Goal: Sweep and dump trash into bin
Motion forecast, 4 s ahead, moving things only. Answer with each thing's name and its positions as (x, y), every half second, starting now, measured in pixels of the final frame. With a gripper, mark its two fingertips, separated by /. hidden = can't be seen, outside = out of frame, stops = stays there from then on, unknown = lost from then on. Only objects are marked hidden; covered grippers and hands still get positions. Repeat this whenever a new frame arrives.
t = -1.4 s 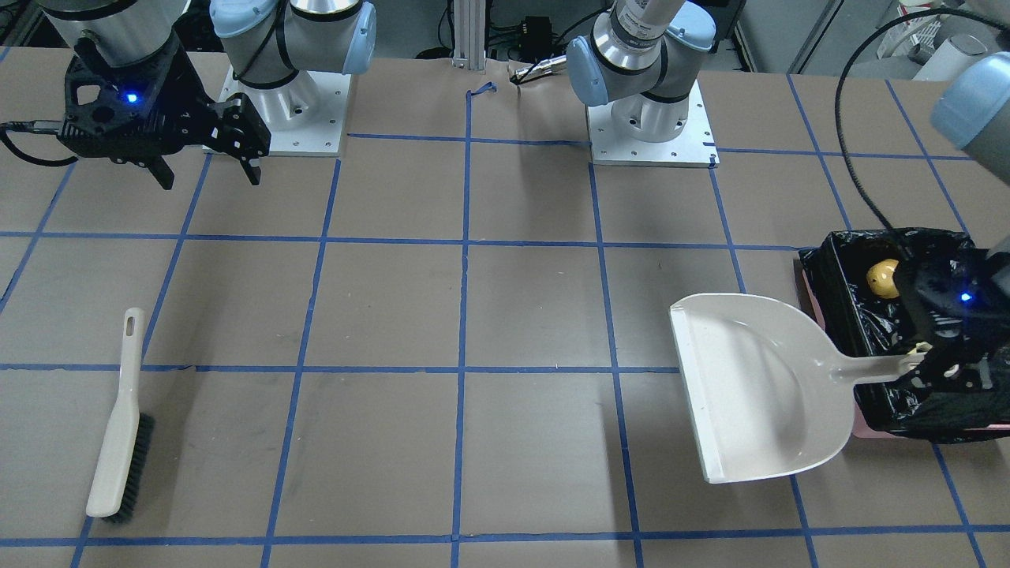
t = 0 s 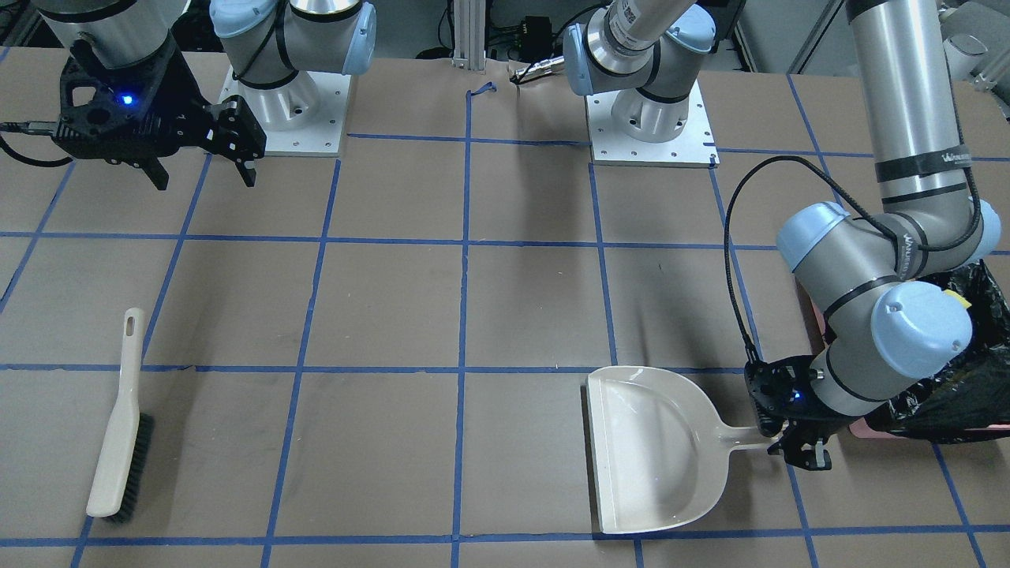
robot's left gripper: (771, 452)/(765, 430) (753, 457)/(747, 436) (754, 462)/(746, 431) (783, 459)/(751, 394) (798, 366)/(736, 314) (765, 270)/(690, 246) (758, 205)/(682, 205) (746, 200)/(672, 204) (734, 207)/(661, 209)

